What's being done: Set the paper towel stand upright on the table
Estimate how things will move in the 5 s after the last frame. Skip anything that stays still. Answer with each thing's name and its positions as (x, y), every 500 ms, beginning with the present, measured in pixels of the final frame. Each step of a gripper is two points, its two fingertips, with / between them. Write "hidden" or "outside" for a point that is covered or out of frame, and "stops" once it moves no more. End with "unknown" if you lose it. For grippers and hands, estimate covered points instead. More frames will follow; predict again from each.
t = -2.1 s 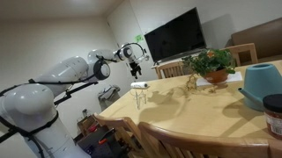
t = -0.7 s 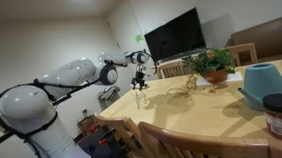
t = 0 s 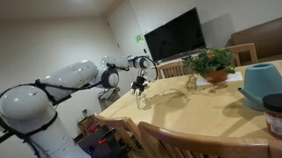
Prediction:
metal wire paper towel stand: (140, 97) (140, 97) (140, 97) (139, 97) (136, 97) (133, 98) (131, 97) (132, 93) (134, 91) (137, 91) (140, 90)
gripper: (139, 96)/(134, 94) (140, 96)/(134, 95) (141, 99)/(135, 98) (139, 100)/(134, 100) (136, 102)/(134, 102) (135, 102)/(135, 102) (137, 97)/(137, 98) (138, 92)/(137, 92) (137, 90)/(137, 90) (140, 88)/(140, 89) (142, 87)/(142, 87)

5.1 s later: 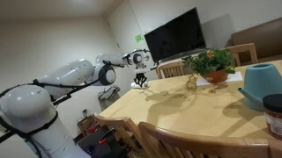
metal wire paper towel stand: (141, 90) (132, 92) (117, 92) (113, 89) (120, 83) (120, 83) (120, 85) (121, 87) (125, 87) (132, 89) (134, 90)
gripper: (142, 87)/(141, 87) (131, 89)/(131, 89) (116, 87)/(116, 87) (108, 84)/(108, 84) (112, 79)/(112, 78) (113, 76)/(113, 76) (115, 79)/(115, 79) (115, 79)/(115, 79) (119, 80)/(119, 80) (123, 79)/(123, 78) (125, 78)/(125, 76)

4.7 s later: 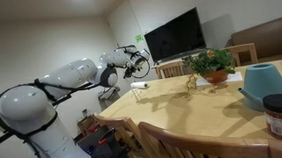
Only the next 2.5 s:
gripper: (124, 78)/(124, 78) (125, 78)/(125, 75) (125, 78)/(125, 72) (126, 77)/(127, 71) (132, 74)/(131, 67) (134, 73)/(132, 65)

